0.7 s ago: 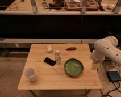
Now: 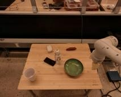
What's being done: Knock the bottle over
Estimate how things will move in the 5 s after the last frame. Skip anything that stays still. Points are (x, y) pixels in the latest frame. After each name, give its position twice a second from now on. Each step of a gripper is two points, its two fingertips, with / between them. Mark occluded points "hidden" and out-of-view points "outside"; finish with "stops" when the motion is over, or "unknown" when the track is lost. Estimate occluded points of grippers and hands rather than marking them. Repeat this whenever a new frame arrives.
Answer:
small white patterned bottle: (58, 57) (58, 57) (58, 57) (58, 57) (58, 57) (58, 57) (58, 57) (58, 57) (58, 57) (57, 58) (52, 61)
robot's right gripper: (93, 69)/(90, 58) (93, 69)/(90, 58) (93, 69)/(90, 58) (93, 69)/(90, 58) (90, 66)/(87, 55) (79, 51)/(76, 41) (77, 50)/(74, 40) (68, 48)/(67, 45) (64, 48)/(64, 48) (60, 49)/(60, 49) (55, 54)/(55, 53)

